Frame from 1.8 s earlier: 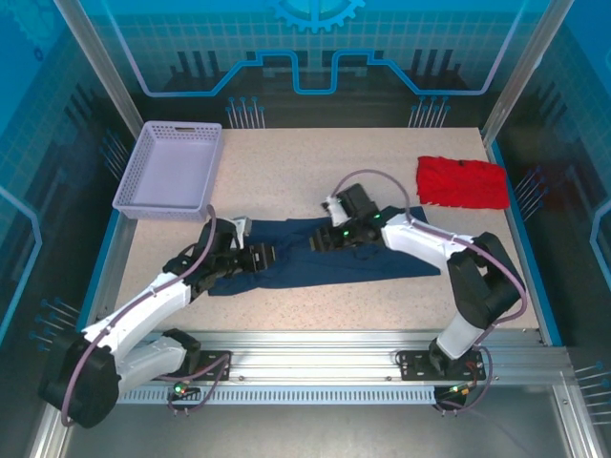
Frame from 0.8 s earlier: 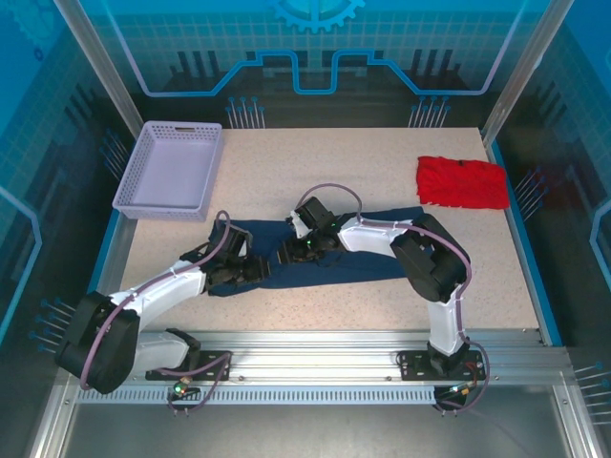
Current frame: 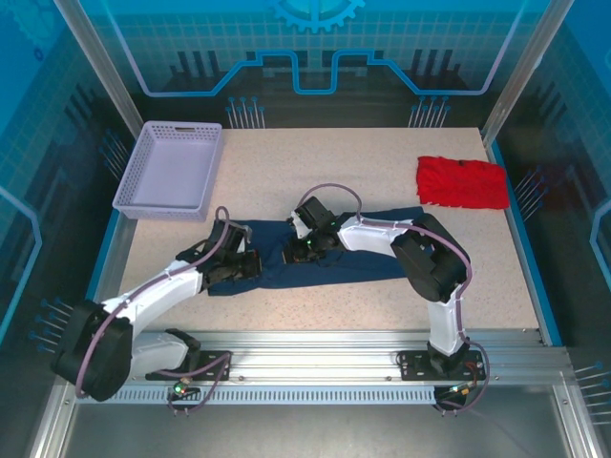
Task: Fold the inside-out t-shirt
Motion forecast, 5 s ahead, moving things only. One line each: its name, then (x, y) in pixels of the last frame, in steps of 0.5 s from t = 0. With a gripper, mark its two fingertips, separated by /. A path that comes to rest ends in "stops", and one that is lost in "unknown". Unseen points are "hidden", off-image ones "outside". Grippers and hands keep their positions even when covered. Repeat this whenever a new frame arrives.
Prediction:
robot's left gripper: (256, 266)/(257, 266) (253, 274)/(253, 274) (252, 281)/(258, 280) (245, 264)/(256, 261) (254, 280)/(261, 278) (260, 267)/(268, 265) (270, 254)/(280, 251) (284, 238)/(295, 234) (240, 227)/(255, 218) (206, 250)/(228, 233) (212, 250)/(237, 237)
robot's right gripper: (286, 260)/(289, 260) (288, 261)/(290, 261) (292, 253)/(297, 254) (285, 244)/(290, 243) (281, 253)/(285, 252) (290, 247)/(294, 247) (319, 232)/(327, 232) (339, 231)/(349, 232) (345, 231)/(359, 230) (328, 240)/(352, 231) (332, 237)/(356, 229)

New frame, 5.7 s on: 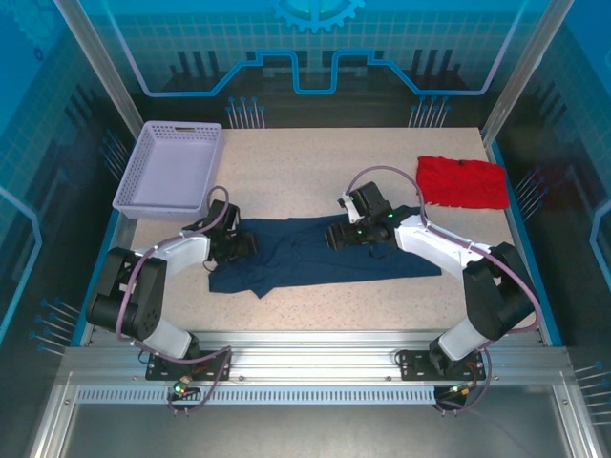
navy blue t-shirt: (323, 250) (324, 250) (325, 250) (321, 250) (302, 250) (274, 250) (264, 248) (254, 246) (255, 243) (268, 244) (279, 246)
robot's left gripper: (233, 254)/(253, 248) (253, 257)/(263, 255) (252, 255)/(255, 254) (253, 250)/(255, 249) (237, 245)/(239, 245) (200, 237)/(203, 237) (197, 229)/(200, 230) (186, 221)/(189, 222) (196, 213)/(199, 214) (232, 215)/(235, 215) (246, 220)/(249, 221)
robot's right gripper: (333, 238)/(357, 231) (332, 239)/(357, 232) (332, 240)/(356, 233) (344, 234)/(369, 230) (354, 230)/(378, 229) (350, 234)/(373, 233) (336, 236)/(355, 236) (328, 237)/(346, 237) (323, 239)/(340, 239) stops

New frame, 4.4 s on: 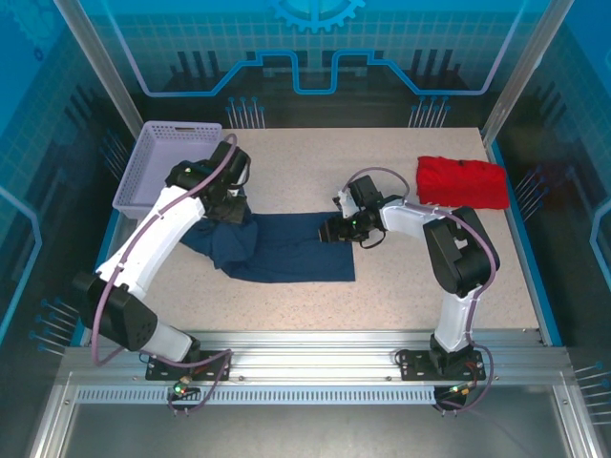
navy blue t-shirt: (266, 243) (277, 245) (286, 247) (295, 247) (300, 248) stops
robot's left gripper: (227, 214)/(230, 215) (246, 219)/(248, 220) (258, 217)/(260, 218) (280, 222)/(282, 224) (345, 227)/(361, 236) (280, 239)/(301, 240) (289, 263)/(308, 260) (341, 262)/(358, 263) (307, 251)/(325, 253) (259, 243)/(277, 240) (259, 248)/(278, 245)
robot's right gripper: (322, 238)/(339, 238) (322, 238)/(338, 238) (321, 237)/(337, 238) (343, 230)/(358, 236) (379, 231)/(396, 240) (343, 234)/(364, 235) (312, 224)/(332, 224) (332, 214)/(347, 216) (340, 234)/(354, 236) (315, 267)/(322, 267) (336, 262)/(337, 262)

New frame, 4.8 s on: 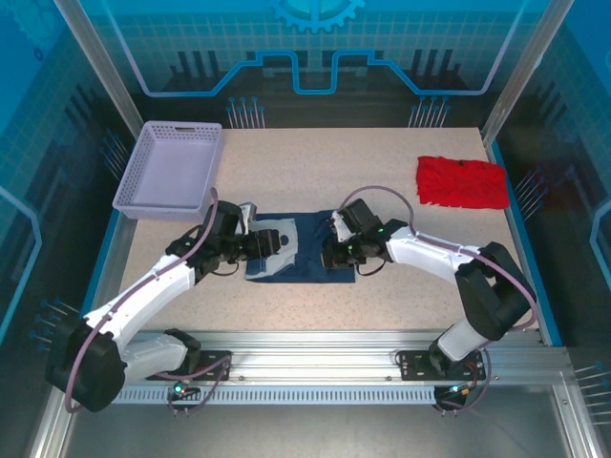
navy blue t-shirt: (302, 247) (302, 247) (303, 247) (303, 247) (304, 246) (307, 244) (307, 244) (312, 244) (315, 246) (317, 248) (320, 250)
robot's left gripper: (258, 245)/(277, 242) (262, 253)/(281, 250) (263, 252)/(282, 249) (264, 253)/(283, 250) (265, 253)/(284, 250) (271, 263)/(290, 262) (293, 260)/(308, 261) (309, 281)/(322, 285) (281, 229)/(296, 228) (278, 254)/(294, 253) (289, 249)/(306, 249)
robot's right gripper: (325, 262)/(326, 262) (357, 266)/(359, 266) (355, 249)/(370, 249) (342, 225)/(352, 226) (348, 214)/(348, 214) (354, 202)/(361, 202) (343, 233)/(349, 234) (346, 257)/(351, 257) (331, 252)/(337, 252) (347, 250)/(353, 249) (346, 213)/(360, 212)

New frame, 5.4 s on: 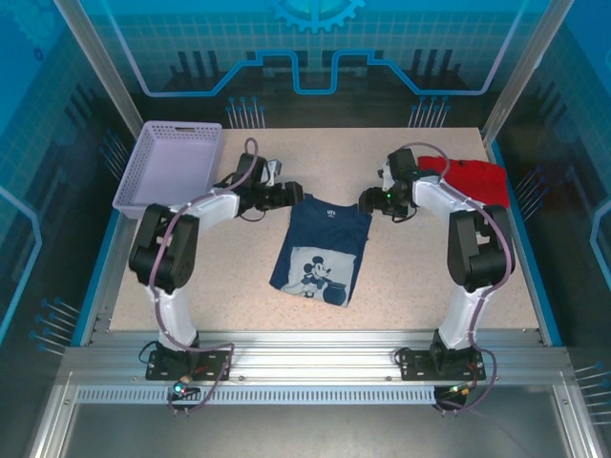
navy blue t-shirt: (322, 251) (322, 251) (322, 251) (321, 250) (319, 247) (318, 231) (318, 182) (317, 155) (314, 212) (313, 243) (310, 243)
robot's left gripper: (281, 201)/(301, 196) (292, 206)/(309, 203) (297, 210)/(308, 208) (300, 212)/(306, 211) (304, 208)/(305, 208) (294, 202)/(295, 202) (293, 169)/(293, 169) (285, 128)/(285, 128) (287, 222)/(287, 222) (278, 241)/(278, 241) (273, 250)/(273, 250)
robot's right gripper: (363, 209)/(384, 212) (357, 216)/(376, 220) (359, 217)/(372, 221) (357, 217)/(366, 219) (351, 211)/(353, 212) (351, 203)/(352, 204) (346, 154)/(347, 154) (348, 120)/(349, 119) (348, 219)/(349, 219) (344, 221)/(345, 221) (331, 221)/(332, 221)

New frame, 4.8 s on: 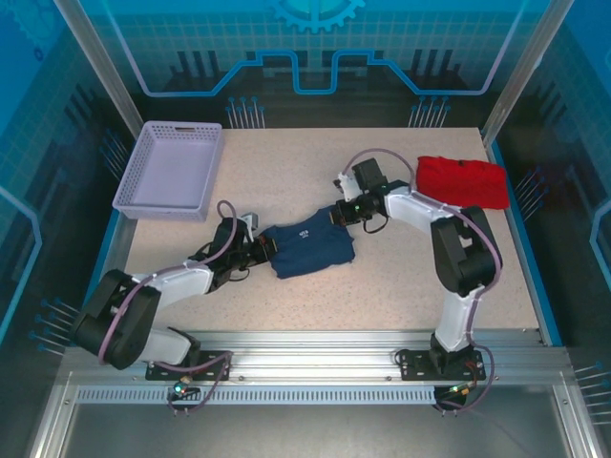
navy blue t-shirt: (309, 244) (311, 242) (311, 241) (312, 242) (312, 242) (315, 240) (329, 226) (407, 182) (439, 171) (451, 176) (453, 180)
robot's left gripper: (273, 246)/(273, 246) (273, 243)/(282, 240) (266, 237)/(282, 235) (283, 256)/(297, 255) (272, 240)/(288, 240) (264, 245)/(281, 243) (250, 239)/(268, 237) (247, 239)/(265, 236) (249, 240)/(268, 237) stops
robot's right gripper: (334, 219)/(334, 218) (332, 219)/(339, 217) (333, 223)/(340, 222) (335, 242)/(342, 242) (340, 228)/(358, 229) (329, 239)/(337, 239) (351, 216)/(352, 216) (422, 166)/(424, 166) (446, 150)/(448, 149) (473, 170)/(475, 169) (481, 177)/(496, 173)

